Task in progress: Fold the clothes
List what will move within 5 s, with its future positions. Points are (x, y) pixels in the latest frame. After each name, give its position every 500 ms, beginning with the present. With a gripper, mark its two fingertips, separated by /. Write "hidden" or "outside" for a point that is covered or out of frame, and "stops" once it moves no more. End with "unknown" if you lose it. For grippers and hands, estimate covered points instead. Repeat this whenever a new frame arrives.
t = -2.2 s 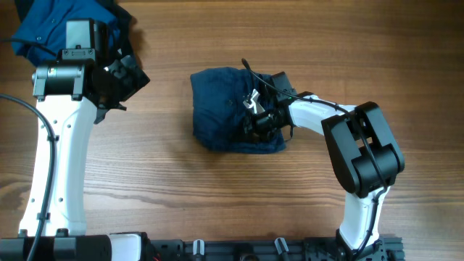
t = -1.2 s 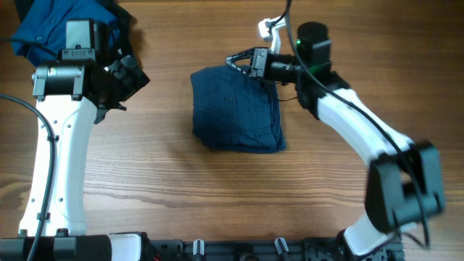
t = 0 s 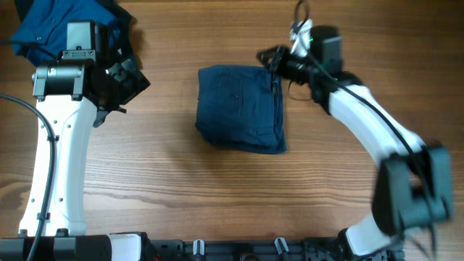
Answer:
robot's right gripper: (259, 52)/(264, 55) (207, 75)/(215, 75) (201, 112)/(207, 114) (193, 94)/(198, 96) (193, 126)/(199, 128) (194, 133)/(198, 134) (200, 64)/(203, 65) (203, 80)/(203, 80) (213, 89)/(215, 90) (239, 43)/(241, 44) (243, 68)/(245, 70)

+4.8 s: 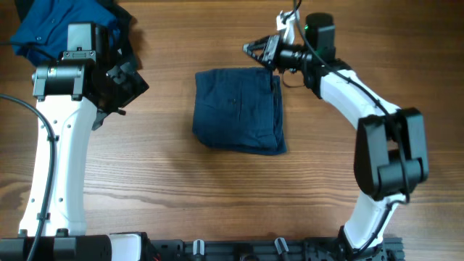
robot's left gripper: (104, 113)/(138, 88) (104, 114)/(138, 89) (104, 114)/(138, 89) (104, 114)/(138, 89) (104, 114)/(138, 89) (104, 114)/(138, 89) (104, 115)/(138, 90) (106, 115)/(139, 90) (124, 107)/(159, 88) (160, 106)/(187, 90) (182, 110)/(202, 96)
robot's right gripper: (243, 51)/(246, 53) (249, 81)/(251, 82) (260, 53)/(261, 55) (198, 108)/(200, 108) (204, 132)/(204, 132) (211, 124)/(213, 125) (247, 134)/(251, 136) (254, 139)/(257, 140) (256, 115)/(270, 114) (293, 106)/(325, 106) (313, 99)/(353, 104)

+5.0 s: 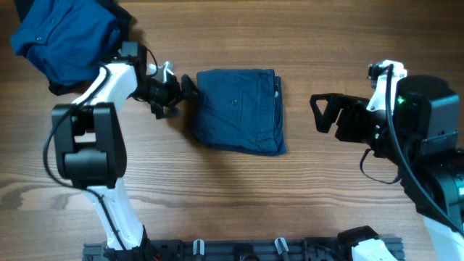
folded dark blue shorts: (239, 112) (239, 112) (257, 112) (261, 112) (222, 65) (169, 24) (106, 11) (71, 24) (75, 29) (72, 32) (72, 33)
robot's left gripper: (182, 110)/(202, 96) (198, 106)/(216, 93) (223, 109)/(235, 102) (229, 107)/(229, 107) (208, 63)/(208, 63) (158, 6)/(159, 6) outside (3, 13)/(9, 6) (20, 24)/(24, 18) outside outside
robot's right gripper: (313, 99)/(353, 104) (307, 101)/(346, 108) (307, 106)/(346, 111) (307, 109)/(347, 115) (308, 114)/(348, 120) (308, 118)/(348, 124) (308, 119)/(349, 125) (309, 123)/(349, 129) (310, 127)/(350, 133) (310, 128)/(350, 134) (311, 133)/(351, 140)

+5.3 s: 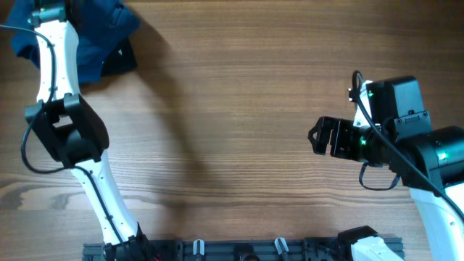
robot's left gripper: (55, 0)/outside (36, 20)/(38, 18) outside (26, 27)/(26, 27) (36, 40)/(36, 39) outside outside outside outside (107, 18)/(108, 16) outside
robot's right gripper: (311, 136)/(352, 142) (311, 135)/(352, 142) (311, 136)/(352, 142) (312, 138)/(353, 145) (311, 138)/(353, 145) (311, 138)/(353, 145) (312, 138)/(353, 145) (311, 138)/(353, 145) (311, 141)/(352, 148) (312, 149)/(354, 155) (312, 148)/(353, 154)

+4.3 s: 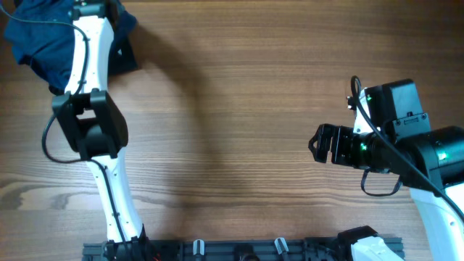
robot's left gripper: (102, 15)/(103, 14) outside outside (46, 11)/(51, 6) outside outside (38, 102)/(85, 82) (87, 200)/(144, 213) outside stops
robot's right gripper: (312, 145)/(353, 152) (312, 147)/(353, 154) (312, 147)/(353, 154) (312, 146)/(353, 154) (312, 146)/(353, 154) (307, 147)/(346, 155) (317, 188)/(353, 184) (340, 224)/(374, 212) (364, 209)/(406, 206) stops

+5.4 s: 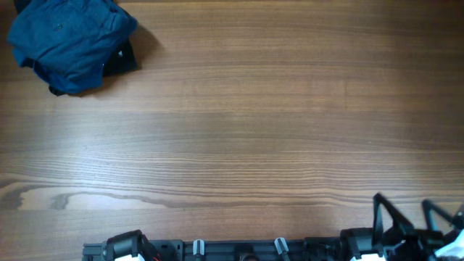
robot's left gripper: outside outside outside outside outside outside outside (109, 186)/(157, 196) (137, 154)/(163, 152) (119, 136)/(143, 131) (113, 136)/(137, 128)
robot's right gripper: (379, 191)/(426, 197) (358, 140)/(405, 138) (332, 137)/(372, 128) (324, 135)/(362, 125) (319, 138)/(355, 130) stops

